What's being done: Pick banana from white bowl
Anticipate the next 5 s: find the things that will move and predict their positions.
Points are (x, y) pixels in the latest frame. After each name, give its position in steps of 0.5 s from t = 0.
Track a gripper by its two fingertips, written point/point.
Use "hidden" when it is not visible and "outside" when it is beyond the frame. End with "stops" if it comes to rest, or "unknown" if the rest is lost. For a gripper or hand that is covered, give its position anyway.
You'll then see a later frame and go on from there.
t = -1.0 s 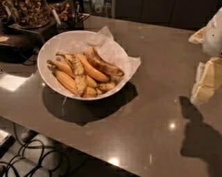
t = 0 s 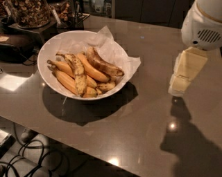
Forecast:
robot gripper with yellow fingers: (175, 94)/(187, 39) (152, 91)/(165, 38) (143, 94)/(157, 39) (128, 99)/(141, 43) (118, 98)/(131, 43) (109, 93)/(121, 44) (101, 87)/(113, 46) (101, 83)/(114, 49) (99, 83)/(113, 54) (98, 84)/(112, 58) (99, 84)/(112, 59)

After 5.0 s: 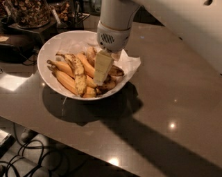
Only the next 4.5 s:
brown overripe banana: (103, 65) (103, 65) (102, 65) (101, 65) (100, 66) (101, 64) (102, 62) (103, 59) (103, 57) (101, 59)
robot gripper with yellow fingers: (99, 84)/(112, 59) (100, 82)/(113, 60) (101, 80)/(112, 61) (103, 78)/(110, 63) (104, 77)/(109, 64) (105, 75)/(110, 62) (107, 73)/(111, 61) (108, 70)/(112, 59) (109, 68)/(112, 56) (105, 70)/(108, 57)

